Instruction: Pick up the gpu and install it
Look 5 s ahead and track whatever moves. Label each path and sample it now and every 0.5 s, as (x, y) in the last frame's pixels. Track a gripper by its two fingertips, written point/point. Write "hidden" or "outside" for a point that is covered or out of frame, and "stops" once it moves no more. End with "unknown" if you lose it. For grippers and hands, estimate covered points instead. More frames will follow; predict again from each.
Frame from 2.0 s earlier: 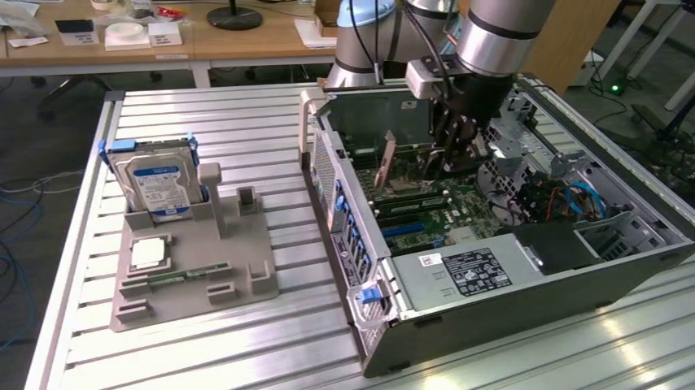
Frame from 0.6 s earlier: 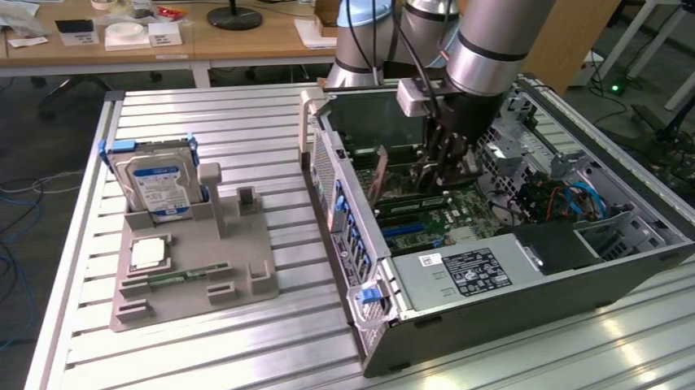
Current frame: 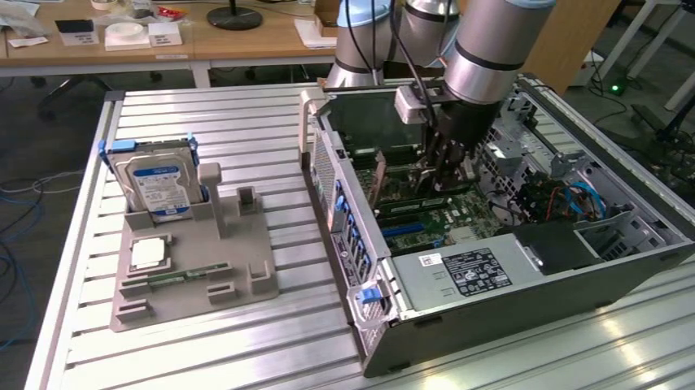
graphics card with metal bracket: (419, 184) (420, 187) (417, 191) (415, 194) (412, 198) (410, 201) (409, 204) (407, 206) stops
gripper: (428, 186)/(433, 195) (430, 192)/(434, 201) (425, 195)/(430, 204) (422, 199)/(427, 208) (418, 203)/(423, 212) (415, 207)/(420, 216) (414, 210)/(418, 219) (413, 212)/(417, 222) stops

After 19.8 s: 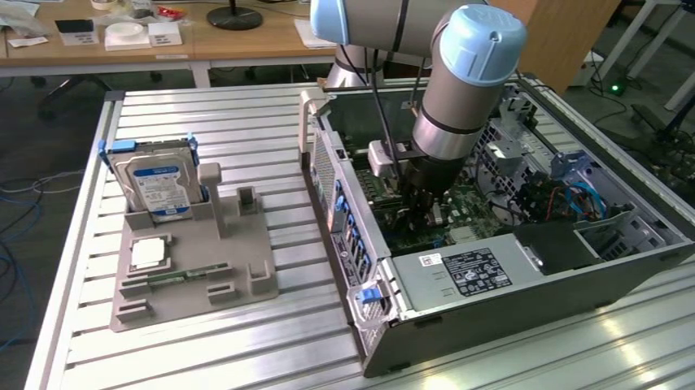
gripper: (404, 223)/(407, 233) (403, 223)/(407, 233) (403, 222)/(408, 234) (405, 217)/(410, 230) (408, 209)/(414, 222) (411, 201)/(417, 214) (414, 194)/(420, 207) (415, 195)/(420, 206) (417, 200)/(417, 200) stops

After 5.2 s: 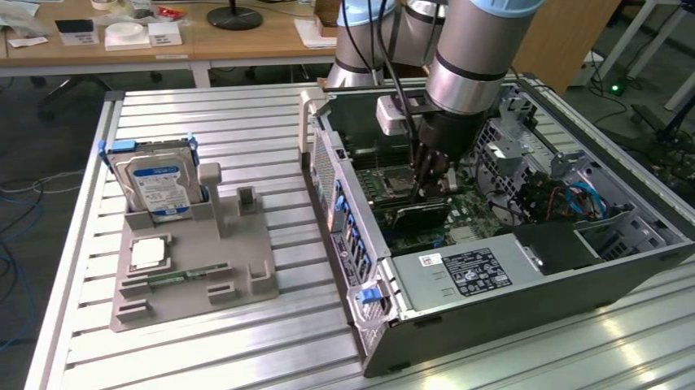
gripper: (417, 200)/(417, 200) (410, 201)/(410, 202) (404, 203)/(404, 203) (401, 205)/(401, 205) (397, 206)/(397, 207) (395, 206)/(395, 207) (392, 208)/(392, 208) (392, 212)/(393, 213) (382, 215)/(382, 216) (379, 217)/(379, 217) (373, 218)/(373, 219)

